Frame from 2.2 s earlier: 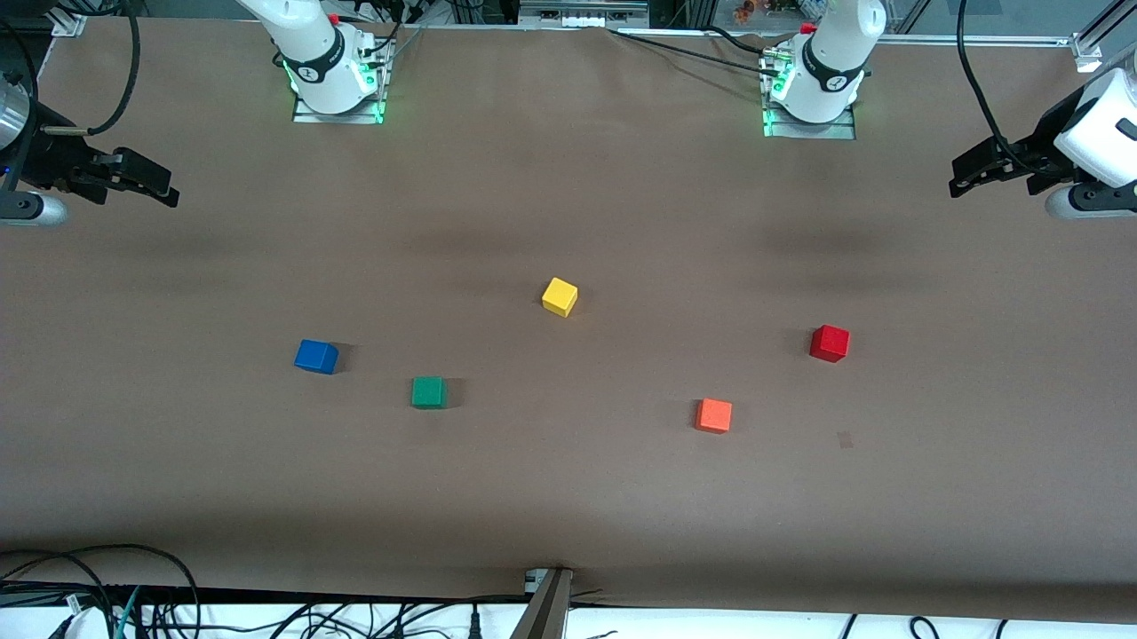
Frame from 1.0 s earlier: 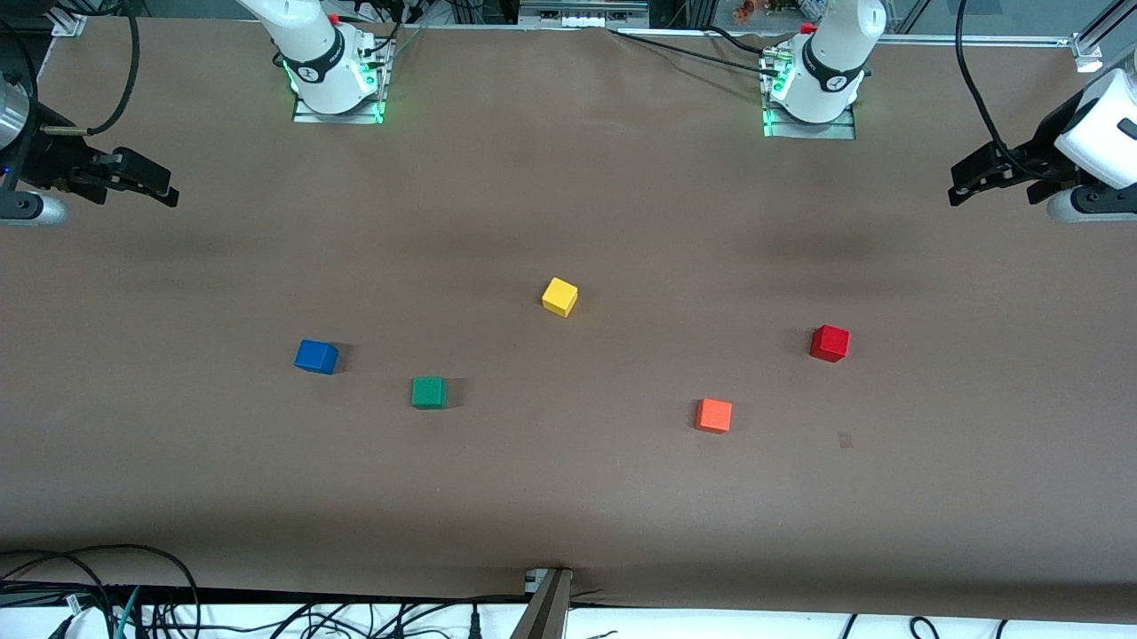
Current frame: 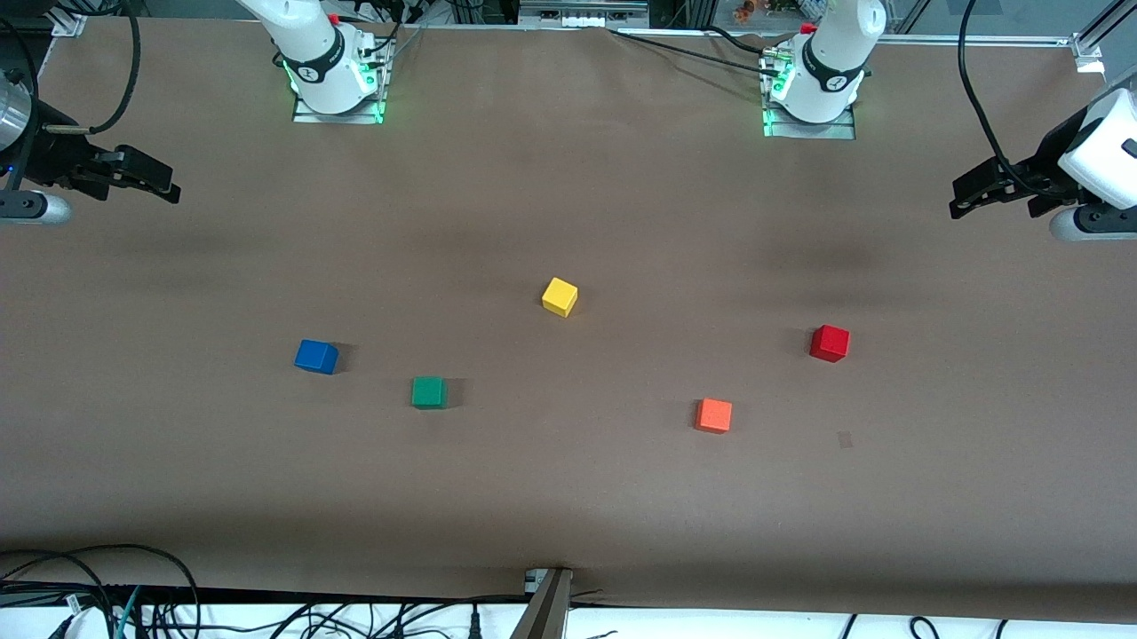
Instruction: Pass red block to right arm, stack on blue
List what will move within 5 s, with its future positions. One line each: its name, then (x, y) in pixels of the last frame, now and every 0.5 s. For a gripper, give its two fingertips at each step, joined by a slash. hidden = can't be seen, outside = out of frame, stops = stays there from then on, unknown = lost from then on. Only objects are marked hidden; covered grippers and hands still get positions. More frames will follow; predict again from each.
robot's left gripper: (954, 211)/(1026, 209) (952, 205)/(1024, 204) (953, 205)/(1024, 203) (940, 211)/(1010, 210) (925, 239)/(990, 238) (908, 280)/(966, 278) (852, 318)/(902, 317) (814, 336)/(860, 337) (802, 336)/(846, 338) (812, 340)/(838, 344) (828, 350)/(855, 359)

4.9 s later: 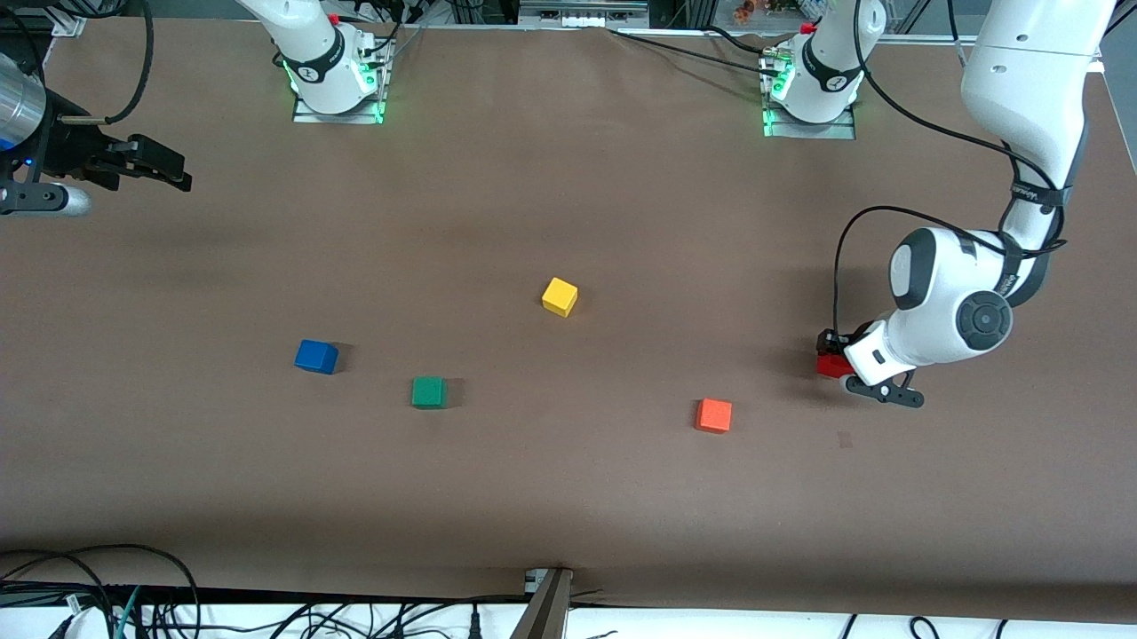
red block: (833, 359) (828, 360) (782, 346) (678, 308) (606, 283) (552, 264) (499, 245) (494, 245) (494, 247) (492, 247) (476, 252)
robot's left gripper: (821, 350)/(848, 357) (830, 348)/(855, 364) (779, 333)/(792, 361) (670, 290)/(672, 323) (560, 235)/(554, 273) (504, 227)/(497, 266) (491, 225)/(485, 263) (492, 227)/(485, 265) (492, 227)/(485, 266) (508, 223)/(498, 288) (625, 265)/(612, 329)
robot's right gripper: (121, 184)/(187, 185) (141, 191)/(204, 191) (233, 214)/(277, 210) (329, 246)/(349, 249) (405, 263)/(414, 270) (437, 243)/(439, 249) (456, 241)/(453, 245) (484, 243)/(483, 246) (490, 247)/(489, 248) (489, 248)/(489, 249) (473, 253)/(483, 250)

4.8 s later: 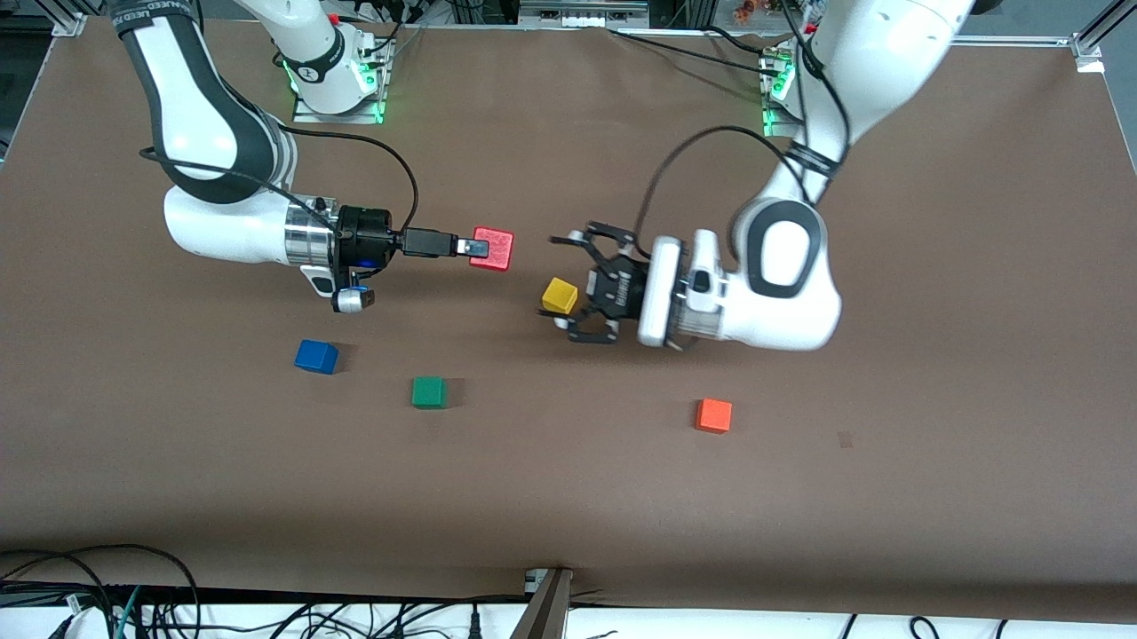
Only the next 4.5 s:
red block: (490, 249) (454, 258) (377, 285) (320, 322) (300, 344) stops
robot's left gripper: (555, 244)/(544, 310) (724, 280)/(709, 343) (817, 273)/(804, 336) (924, 238)/(934, 304) (971, 248)/(1005, 312) (981, 245)/(1050, 288) (933, 242)/(1004, 259) (930, 244)/(1000, 255) (921, 244)/(990, 249) (927, 232)/(998, 237)
robot's right gripper: (486, 250)/(489, 249) (440, 263)/(458, 256) (356, 288)/(383, 279) (292, 322)/(323, 320) (281, 350)/(312, 349) (286, 349)/(316, 349) (273, 350)/(321, 350) (210, 336)/(267, 339) (128, 271)/(193, 279) (84, 219)/(151, 227)

